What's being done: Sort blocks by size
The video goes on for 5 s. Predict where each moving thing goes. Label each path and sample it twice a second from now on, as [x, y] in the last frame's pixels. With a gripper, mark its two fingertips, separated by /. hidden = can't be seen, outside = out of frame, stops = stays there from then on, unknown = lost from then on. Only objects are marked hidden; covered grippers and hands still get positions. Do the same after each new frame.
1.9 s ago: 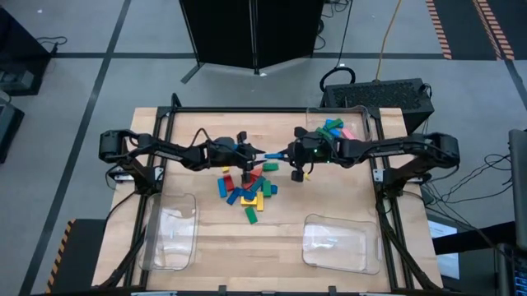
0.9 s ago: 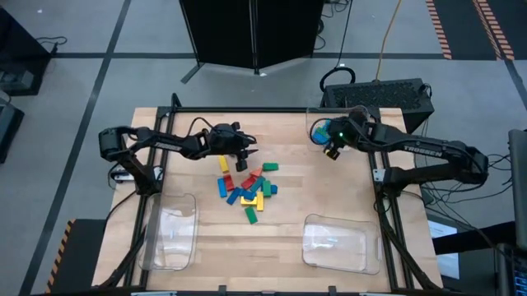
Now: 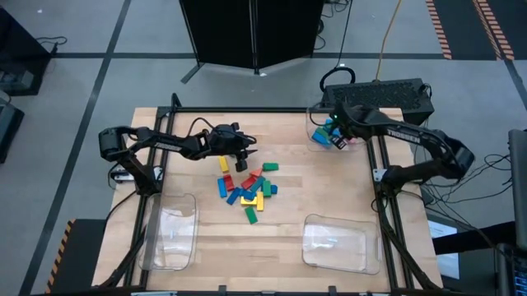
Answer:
robot's left gripper: [255, 144]/[257, 150] [255, 145]/[256, 151] [247, 149]/[249, 155] [237, 149]/[240, 155] [225, 153]/[231, 155] [221, 155]/[227, 155] [215, 156]/[224, 155] [218, 155]/[227, 154] [221, 160]/[233, 159] [216, 164]/[232, 164] [214, 168]/[227, 171]
robot's right gripper: [346, 128]/[349, 126] [338, 126]/[344, 121] [337, 122]/[344, 117] [329, 124]/[336, 119] [322, 124]/[328, 119] [321, 129]/[327, 123] [320, 128]/[326, 122] [318, 131]/[324, 125] stops

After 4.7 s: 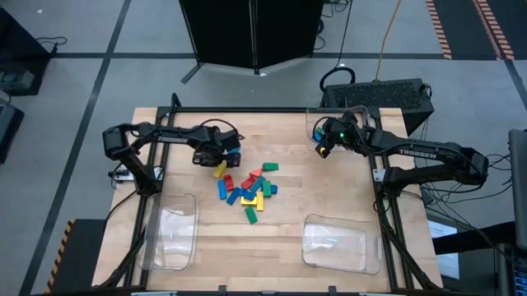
yellow rectangular block: [220, 169] [221, 169] [222, 168] [234, 165] [257, 164] [266, 165] [264, 169] stops
robot's left gripper: [214, 166]/[228, 167] [214, 168]/[227, 172] [222, 164]/[227, 167] [239, 161]/[242, 164] [266, 161]/[266, 166] [267, 165]/[267, 169] [264, 168]/[263, 173] [262, 169]/[260, 173] [263, 172]/[261, 177] [263, 173]/[261, 177] [263, 168]/[262, 174]
robot's right gripper: [318, 132]/[324, 126] [318, 132]/[324, 126] [318, 134]/[324, 128] [310, 142]/[315, 135] [300, 154]/[302, 146] [285, 163]/[284, 155] [273, 168]/[270, 160] [270, 173]/[267, 165] [266, 176]/[263, 169] stops

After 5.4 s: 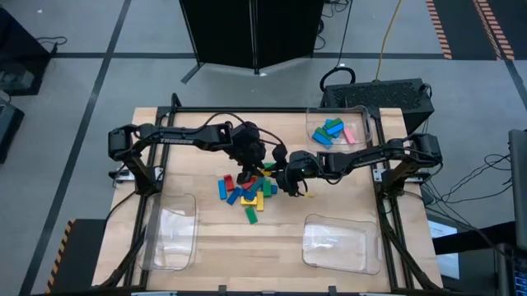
yellow rectangular block: [264, 172] [281, 155] [307, 139] hidden [340, 124] [341, 127] hidden [343, 144] [341, 143] [341, 143] hidden
robot's left gripper: [264, 168]/[263, 174] [254, 149]/[255, 155] [244, 152]/[244, 158] [241, 155]/[241, 161] [240, 148]/[241, 154] [240, 148]/[241, 154] [239, 148]/[239, 154] [241, 151]/[241, 158] [247, 166]/[246, 172] [257, 181]/[255, 188] [257, 178]/[256, 192]
robot's right gripper: [266, 173]/[265, 170] [283, 158]/[282, 155] [313, 142]/[314, 138] [333, 132]/[335, 128] [343, 127]/[346, 124] [340, 132]/[342, 130] [339, 133]/[342, 130] [336, 132]/[342, 126] [323, 123]/[328, 118] [314, 139]/[318, 133] [312, 143]/[316, 137]

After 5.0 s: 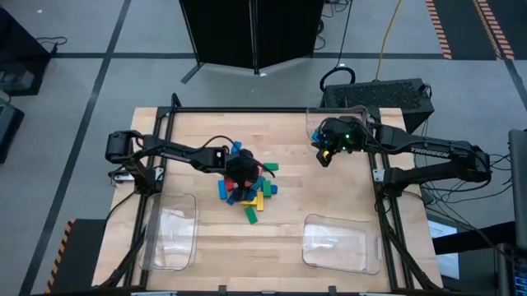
teal rectangular block: [257, 184] [259, 183] [259, 182] [259, 181] [261, 178] [262, 175] [264, 177] [266, 179] [267, 181] [270, 176] [271, 171]
robot's left gripper: [257, 178]/[256, 192] [256, 175]/[258, 189] [256, 177]/[257, 184] [256, 177]/[257, 182] [257, 176]/[257, 181] [260, 173]/[260, 179] [261, 174]/[261, 179] [262, 177]/[261, 182] [264, 178]/[263, 183] [267, 175]/[266, 180] [268, 168]/[267, 173]
robot's right gripper: [312, 143]/[316, 137] [311, 144]/[315, 138] [311, 144]/[315, 138] [306, 153]/[310, 147] [304, 157]/[308, 150] [303, 166]/[305, 159] [288, 169]/[288, 161] [279, 181]/[278, 173] [275, 178]/[273, 171] [277, 176]/[276, 168] [281, 172]/[280, 165]

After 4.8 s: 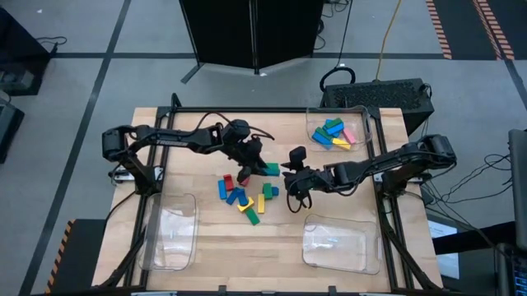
teal rectangular block: [271, 172] [272, 169] [271, 165] [270, 161] [280, 152] [298, 141] [316, 130] [325, 127] [328, 128] [331, 129] hidden
robot's left gripper: [268, 170]/[267, 175] [269, 167]/[268, 172] [270, 167]/[269, 171] [268, 164]/[267, 169] [265, 157]/[263, 166] [258, 148]/[257, 161] [256, 156]/[255, 170] [254, 156]/[253, 170] [251, 152]/[252, 166] [248, 153]/[248, 168] [228, 168]/[230, 181]
robot's right gripper: [282, 172]/[281, 165] [276, 176]/[275, 169] [275, 174]/[275, 169] [276, 168]/[276, 165] [280, 157]/[280, 154] [297, 140]/[298, 137] [324, 130]/[326, 128] [330, 127]/[332, 125] [331, 125]/[335, 120] [327, 125]/[334, 120] [309, 136]/[314, 130]

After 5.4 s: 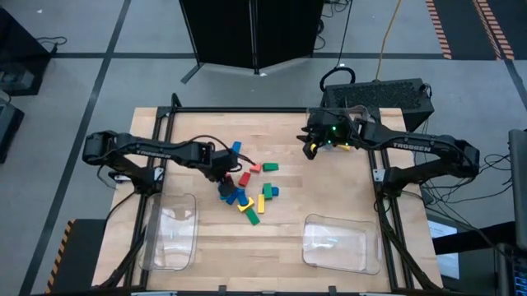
blue rectangular block: [221, 188] [221, 188] hidden hidden hidden hidden [231, 190] hidden hidden [250, 179] [254, 179]
red block: [229, 183] hidden hidden [245, 179] stops
robot's left gripper: [224, 176]/[231, 187] [222, 186]/[230, 197] [218, 184]/[227, 194] [231, 180]/[236, 192] [230, 177]/[237, 188] [229, 179]/[238, 189] [233, 183]/[236, 188] [236, 181]/[237, 185] [248, 173]/[248, 177] [255, 178]/[254, 181] [260, 177]/[259, 181]
robot's right gripper: [297, 136]/[301, 130] [296, 138]/[300, 132] [294, 145]/[298, 138] [292, 146]/[296, 139] [291, 145]/[295, 138] [292, 145]/[296, 138] [292, 145]/[296, 138] [291, 155]/[293, 147] [278, 182]/[277, 173] [267, 178]/[265, 169] [264, 179]/[263, 170]

